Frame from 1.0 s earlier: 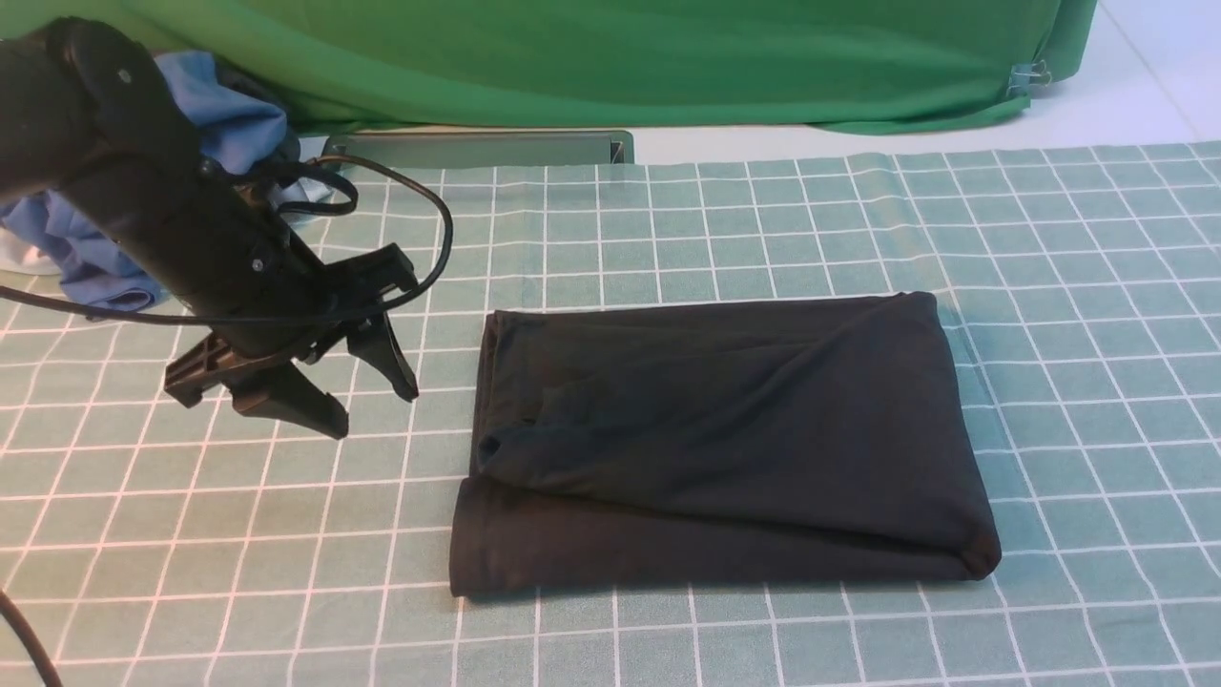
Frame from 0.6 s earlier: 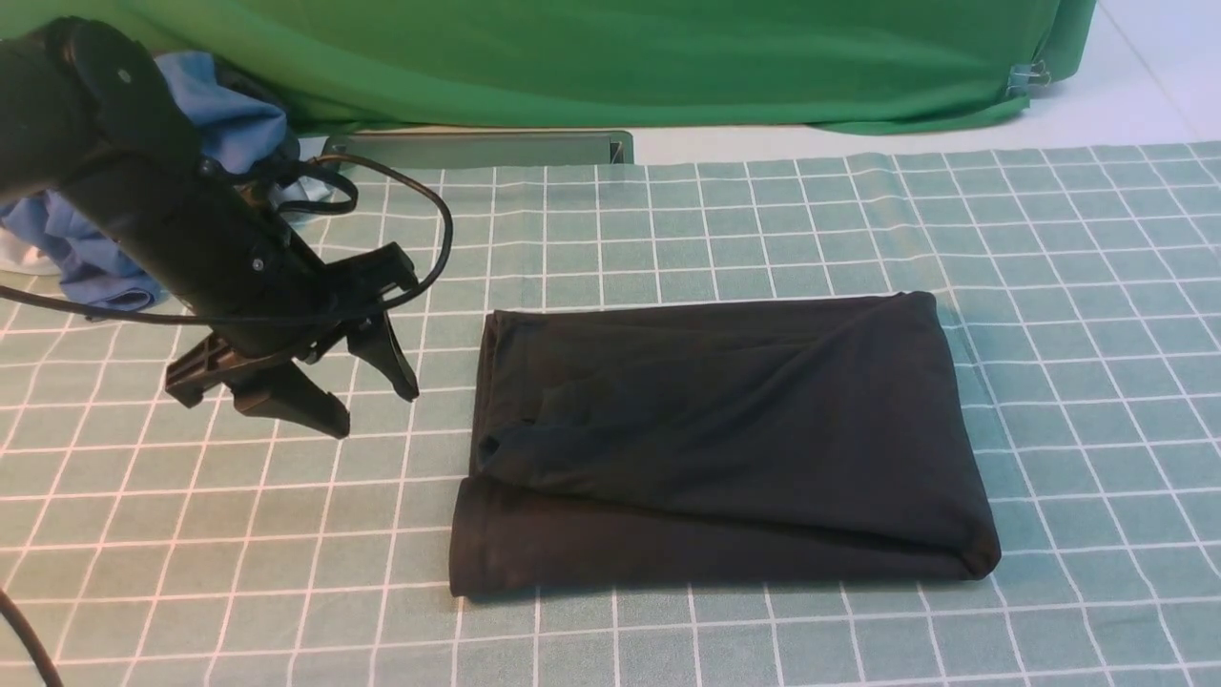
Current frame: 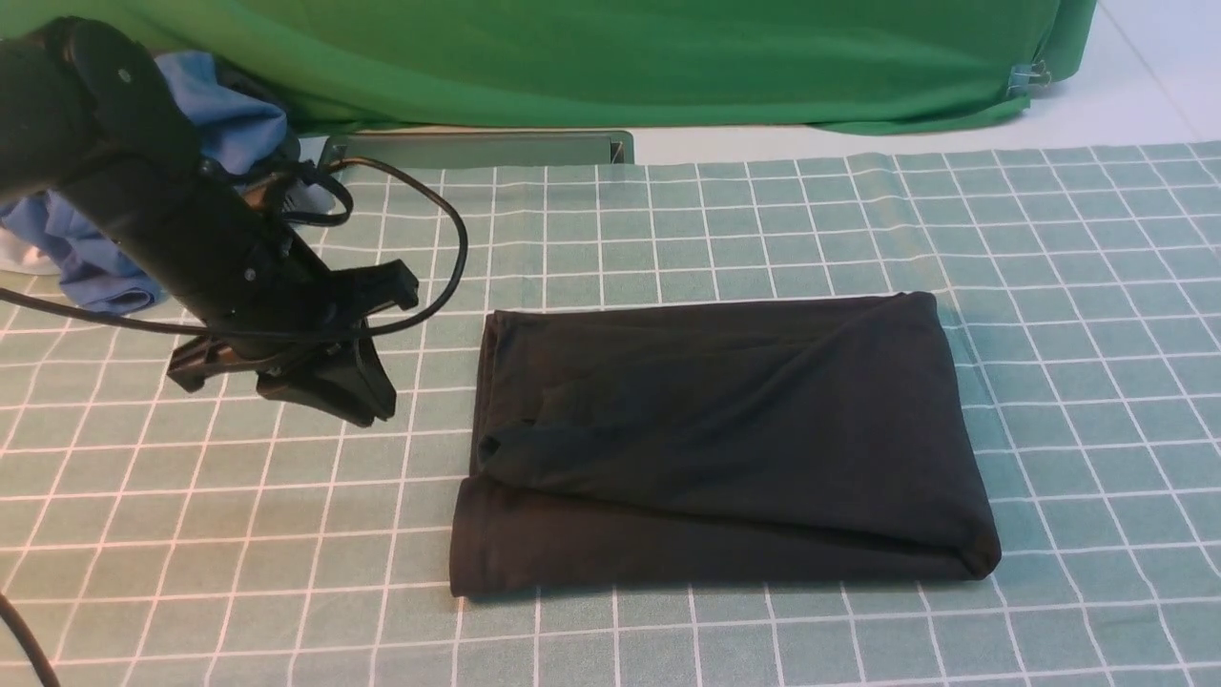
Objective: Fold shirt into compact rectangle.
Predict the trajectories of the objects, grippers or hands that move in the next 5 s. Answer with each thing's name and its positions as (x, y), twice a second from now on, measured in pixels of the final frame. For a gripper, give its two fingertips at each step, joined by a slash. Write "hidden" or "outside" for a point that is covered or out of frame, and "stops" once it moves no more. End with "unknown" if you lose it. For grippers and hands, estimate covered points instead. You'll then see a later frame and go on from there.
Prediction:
robot's left gripper: (372, 411)/(383, 408) (378, 398)/(380, 397) (380, 382)/(382, 381) (379, 367)/(381, 366) (313, 296)/(316, 295) (80, 226)/(84, 226) (71, 557)/(74, 556) (14, 460)/(18, 460) outside (74, 551)/(77, 551) (78, 600)/(82, 599)

